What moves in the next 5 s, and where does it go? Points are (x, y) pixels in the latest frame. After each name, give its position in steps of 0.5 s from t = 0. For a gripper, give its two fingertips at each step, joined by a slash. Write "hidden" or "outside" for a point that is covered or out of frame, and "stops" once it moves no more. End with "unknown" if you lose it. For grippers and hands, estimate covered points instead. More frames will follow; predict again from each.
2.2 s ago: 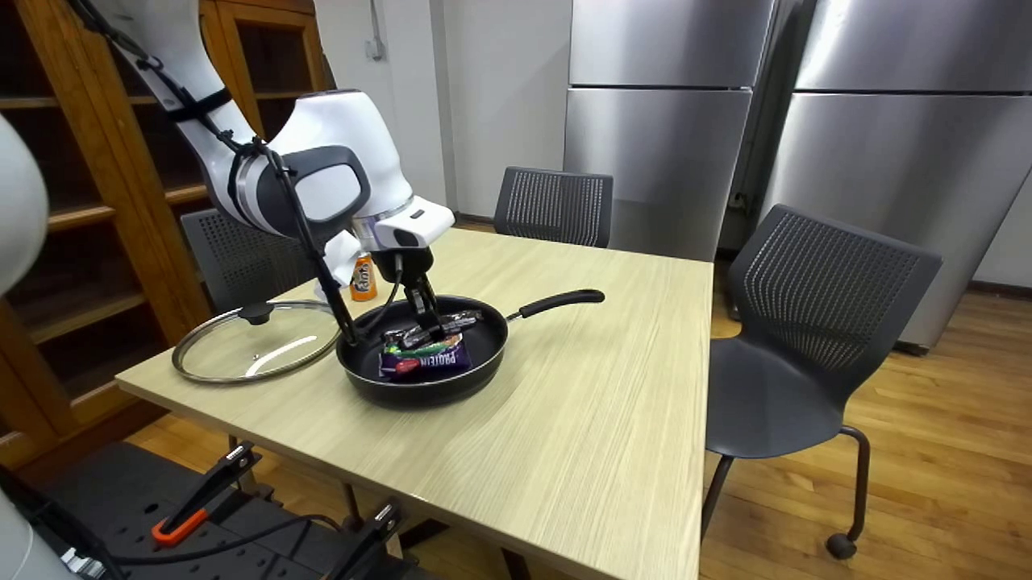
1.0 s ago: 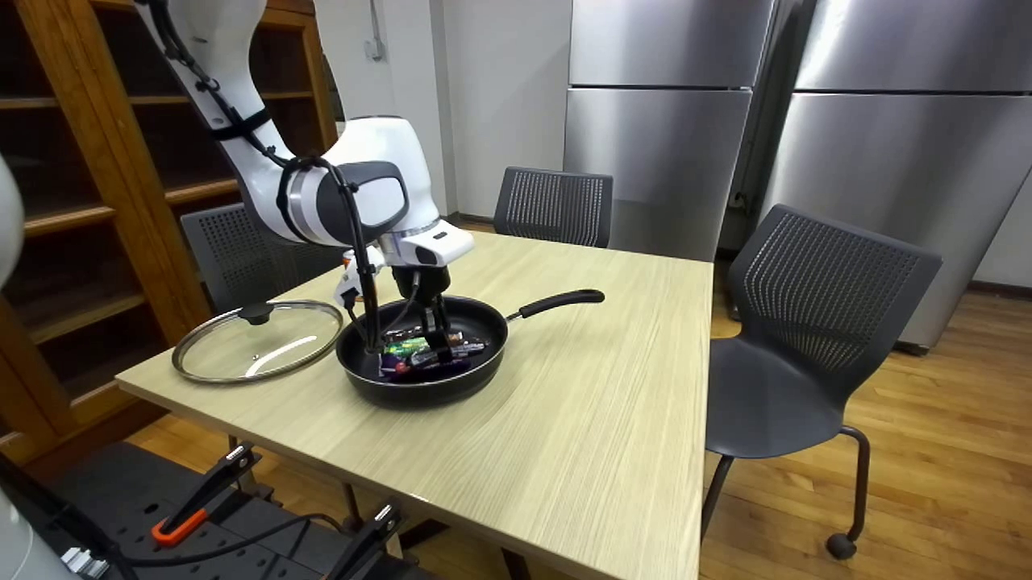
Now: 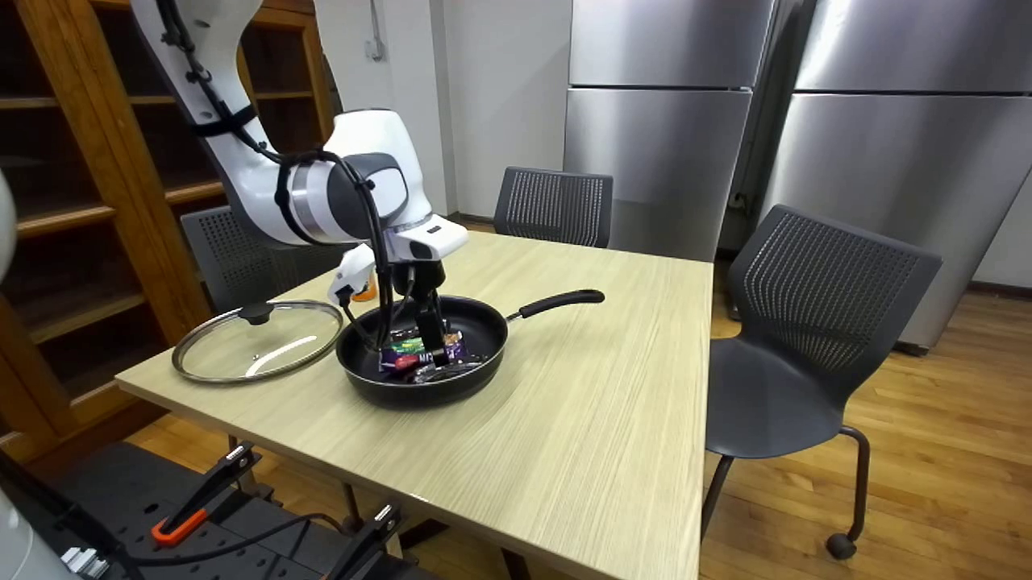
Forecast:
gripper: (444, 363)/(438, 335) (443, 342)/(434, 315) (398, 325)/(388, 301) (358, 315)/(346, 292) (336, 310)/(322, 289) (332, 311)/(317, 290) (333, 311)/(318, 290) (339, 298)/(319, 279) (322, 281)/(295, 265) (299, 276)/(266, 263) (281, 277)/(246, 264)

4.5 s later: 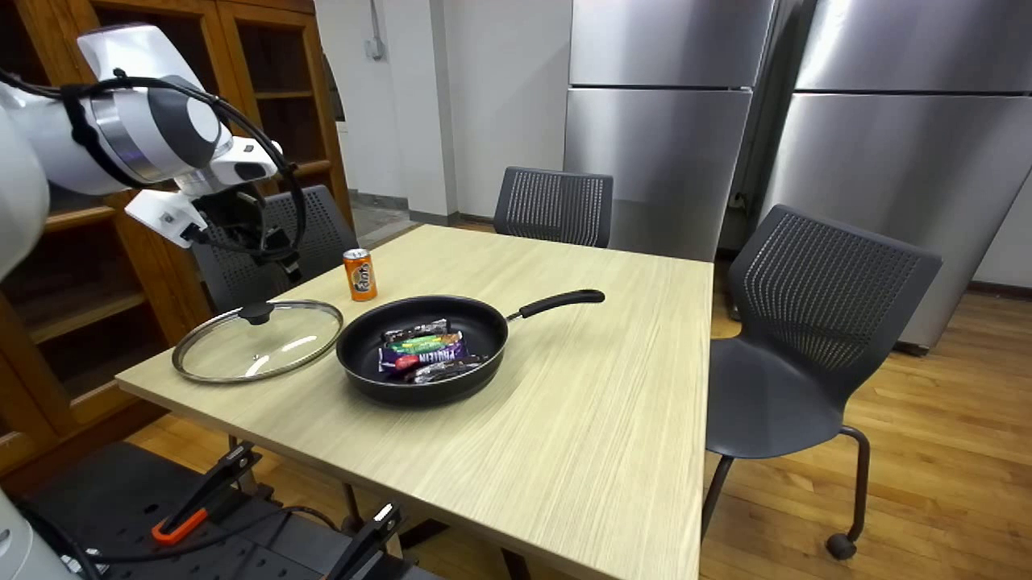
glass lid with black knob: (258, 340) (258, 340) (258, 340) (258, 340) (258, 340) (258, 340) (258, 340) (258, 340) (258, 333) (258, 325) (259, 303)
gripper: (298, 276)/(264, 262) (281, 277)/(245, 265) (280, 285)/(244, 275) (282, 294)/(245, 287) (275, 299)/(236, 293) (277, 306)/(239, 301) (276, 311)/(238, 307) (273, 314)/(243, 311) (272, 315)/(246, 312) (272, 306)/(246, 303) (273, 278)/(246, 276)

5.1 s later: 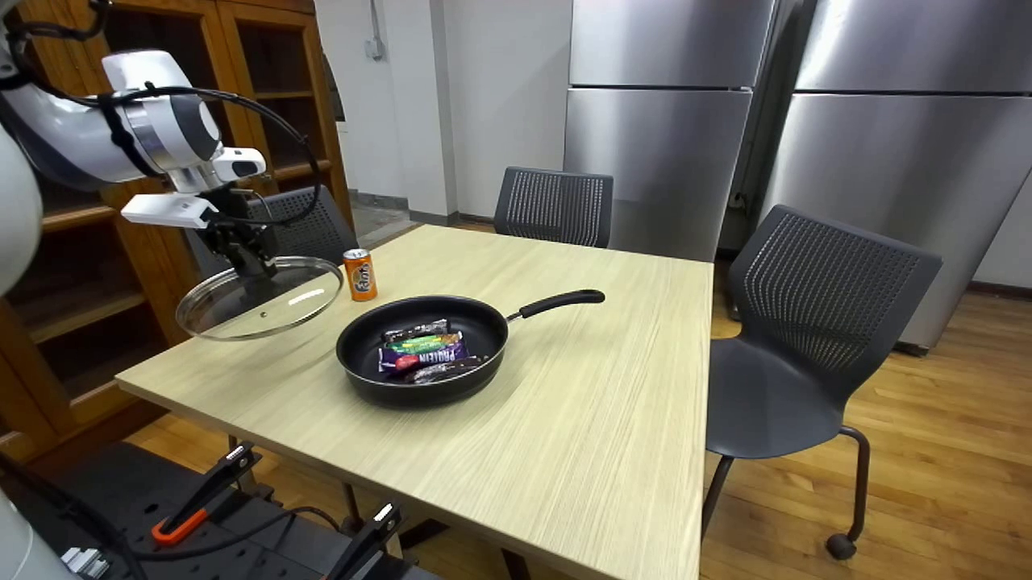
glass lid with black knob: (260, 296) (263, 287) (267, 278) (272, 269) (289, 271) (305, 274) (326, 282) (345, 292) (368, 302) (393, 309) (406, 321)
gripper: (273, 273)/(245, 271) (270, 263)/(241, 263) (268, 251)/(239, 250) (284, 244)/(257, 242) (299, 243)/(274, 240) (315, 248)/(291, 244) (335, 256)/(313, 251) (352, 266)/(332, 258) (375, 275)/(358, 266) (400, 281)/(384, 270) (412, 296)/(397, 284)

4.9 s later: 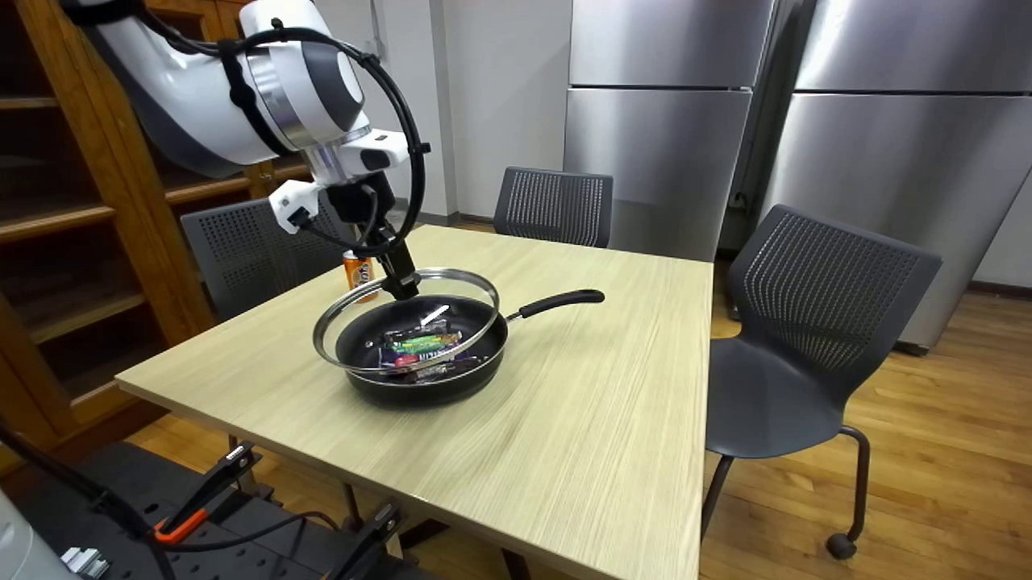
glass lid with black knob: (406, 321) (406, 326) (407, 330) (410, 329) (415, 330) (419, 332) stops
gripper: (411, 294)/(396, 282) (410, 306)/(396, 293) (412, 304)/(399, 292) (416, 303)/(403, 290) (420, 306)/(409, 293) (425, 309)/(414, 295) (428, 311)/(417, 298) (431, 313)/(420, 300) (431, 313)/(420, 300) (431, 305)/(416, 286) (432, 274)/(413, 256)

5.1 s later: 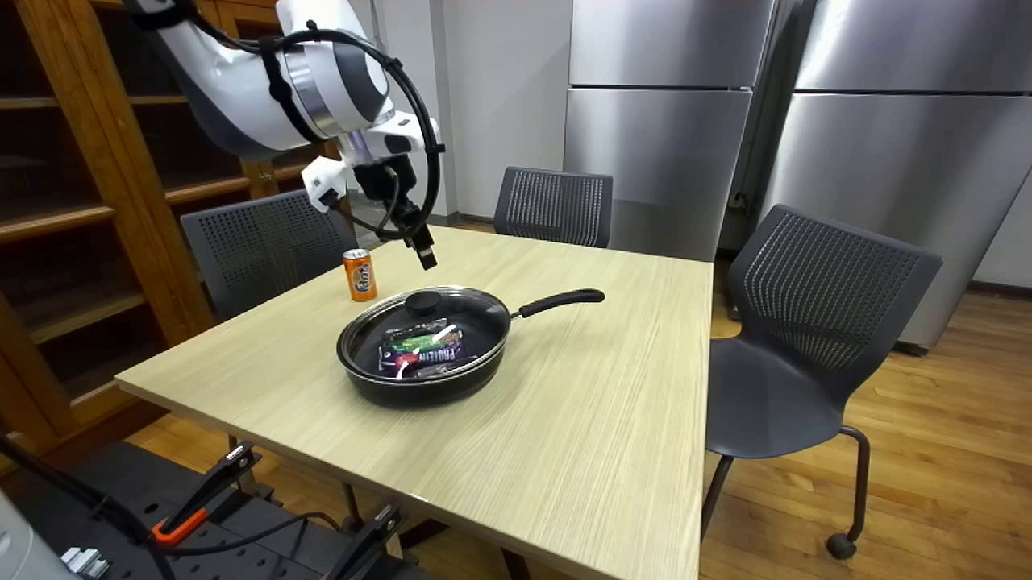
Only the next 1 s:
gripper: (431, 265)/(412, 247) (425, 232)/(402, 213) (399, 205)/(374, 186)

